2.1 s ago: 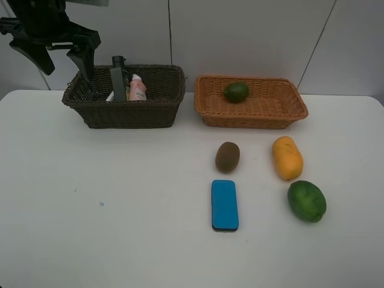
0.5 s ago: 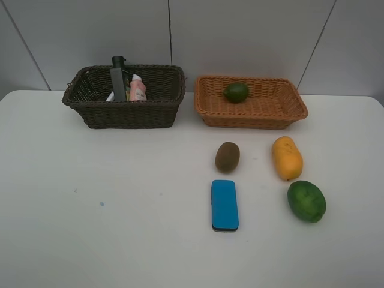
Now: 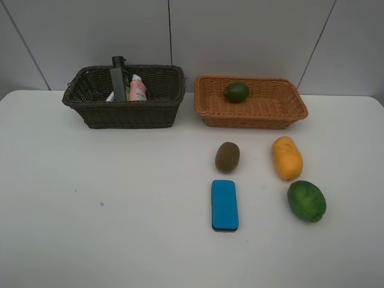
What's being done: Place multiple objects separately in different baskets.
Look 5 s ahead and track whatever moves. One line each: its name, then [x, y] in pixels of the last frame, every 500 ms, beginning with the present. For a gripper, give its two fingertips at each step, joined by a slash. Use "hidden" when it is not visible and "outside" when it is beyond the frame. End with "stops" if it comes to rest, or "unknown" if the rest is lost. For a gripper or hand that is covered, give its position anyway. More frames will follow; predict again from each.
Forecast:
right gripper: outside outside outside outside outside outside outside outside outside [334, 176]/[382, 179] [299, 187]/[343, 187]

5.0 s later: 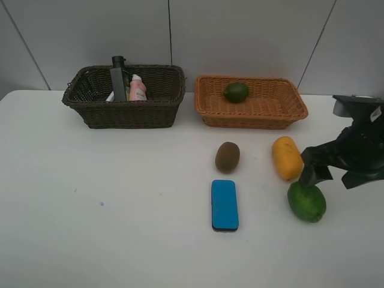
large bright green lime: [307, 201] [307, 201] [306, 201] [307, 203] [318, 183] [320, 135] [290, 88] [270, 89] [249, 92] [244, 95] [245, 95]
dark green avocado: [236, 92] [236, 92] [236, 92] [236, 92] [236, 92] [236, 92] [236, 92] [234, 91] [225, 91] [219, 91] [220, 92]
right gripper: [302, 186]/[346, 187] [283, 202]/[325, 200] [282, 212]/[322, 209] [286, 214]/[323, 211] [294, 194]/[333, 190] [296, 143]/[334, 140] [272, 94]/[300, 93] [261, 93]/[288, 91] [261, 92]/[293, 91] [277, 99]/[313, 97] [296, 121]/[336, 117]

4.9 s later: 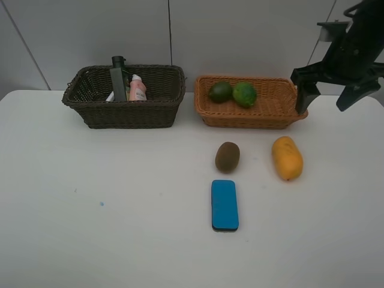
yellow mango: [287, 158] [287, 158] [288, 158] [288, 159] [291, 161] [294, 118] [278, 87] [273, 90] [270, 95] [267, 101] [267, 101]
right gripper: [299, 114]/[341, 110] [284, 141]/[321, 139] [277, 155]/[311, 153] [272, 167]/[303, 165] [275, 169]/[306, 166] [275, 124]/[309, 122] [261, 92]/[290, 91] [261, 88]/[292, 86] [261, 85]/[295, 83] [262, 83]/[298, 80] [240, 118]/[278, 116]

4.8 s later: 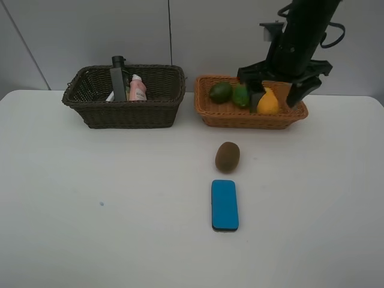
brown kiwi: [227, 157] [227, 157] [230, 157] [232, 159] [235, 158] [241, 149] [252, 121] [260, 91] [254, 90] [250, 105] [250, 105]
right gripper: [253, 112]/[290, 107] [212, 132]/[251, 136] [220, 155]/[256, 159] [221, 158]/[251, 162] [222, 160]/[248, 163] [227, 151]/[254, 153] [238, 124]/[267, 123] [247, 94]/[273, 93] [242, 88]/[267, 90] [239, 89]/[273, 92] [241, 89]/[279, 92]

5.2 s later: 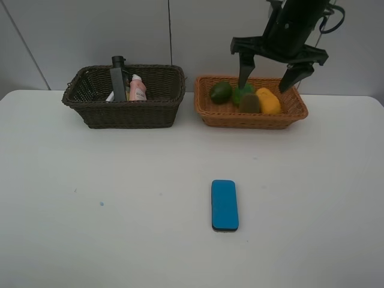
blue board eraser: [224, 205] [224, 205] [224, 205] [224, 205] [225, 205] [227, 206] [229, 207] [233, 190] [223, 138] [192, 83] [174, 55]
right gripper: [241, 89]/[281, 92] [224, 152]/[268, 153] [210, 190]/[253, 194] [207, 208]/[249, 210] [206, 208]/[246, 210] [211, 211]/[245, 211] [214, 211]/[245, 212] [218, 195]/[247, 195] [207, 145]/[232, 145] [178, 92]/[194, 98] [162, 65]/[176, 73]

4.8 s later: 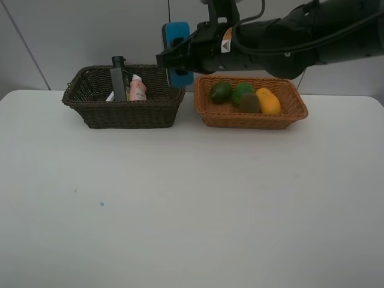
blue board eraser: [178, 55] [167, 55] [157, 58] [153, 71] [149, 84] stops
right gripper: [166, 65]/[181, 73] [155, 64]/[169, 71] [149, 64]/[163, 71] [161, 64]/[174, 72] [173, 65]/[186, 74] [233, 81]/[256, 87] [303, 100]/[338, 102] outside outside outside outside

